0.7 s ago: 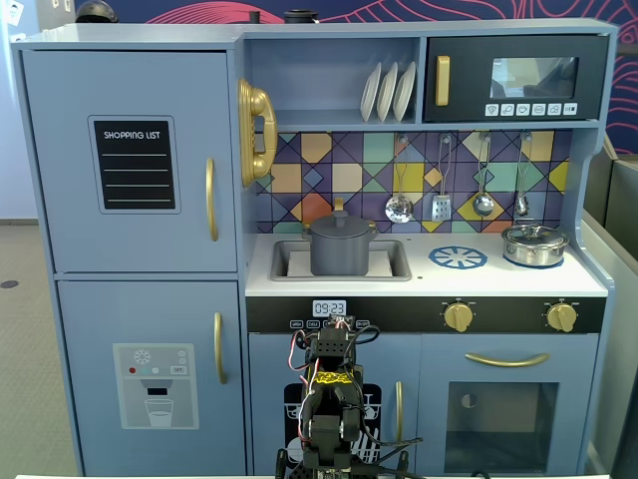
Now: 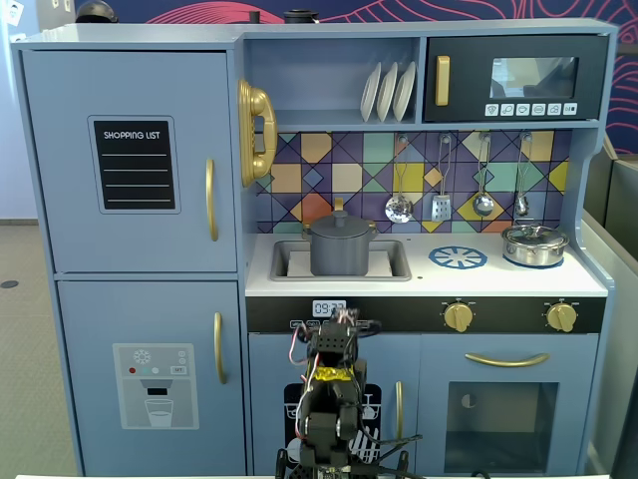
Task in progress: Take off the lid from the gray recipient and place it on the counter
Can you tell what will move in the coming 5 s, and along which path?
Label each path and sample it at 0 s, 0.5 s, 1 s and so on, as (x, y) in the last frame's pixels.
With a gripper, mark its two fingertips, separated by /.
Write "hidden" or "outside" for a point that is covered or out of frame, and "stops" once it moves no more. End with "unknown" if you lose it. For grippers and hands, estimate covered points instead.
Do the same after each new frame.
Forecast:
gray pot lid: (340, 226) (340, 226) (340, 226) (340, 226) (340, 226) (340, 225) (340, 223) (350, 218) (389, 233) (428, 247) (451, 261)
black robot gripper: (335, 325)/(344, 326) (333, 280)/(349, 281) (331, 235)/(354, 237) (331, 223)/(355, 225) (331, 221)/(354, 222) (332, 218)/(352, 219) (334, 215)/(345, 215) (344, 209)/(355, 210) (383, 223)/(393, 224) (421, 236)/(431, 239) (445, 250)/(455, 253)

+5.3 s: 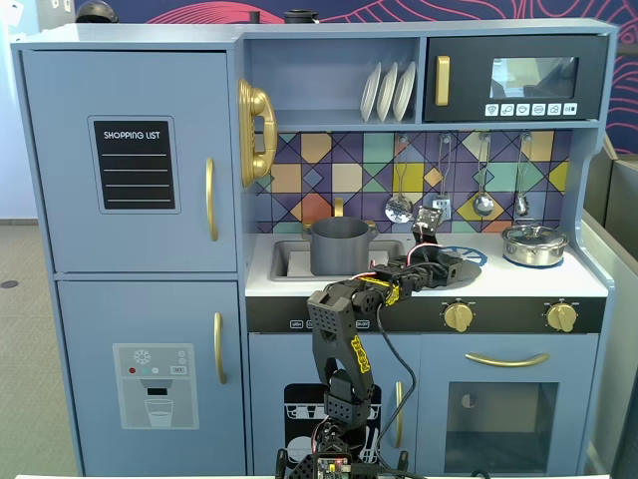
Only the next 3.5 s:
black robot gripper: (445, 258)/(455, 261) (444, 259)/(457, 262) (439, 261)/(463, 264) (434, 243)/(461, 241) (384, 244)/(406, 245) (348, 270)/(363, 274) (341, 303)/(353, 306) (335, 336)/(343, 338)

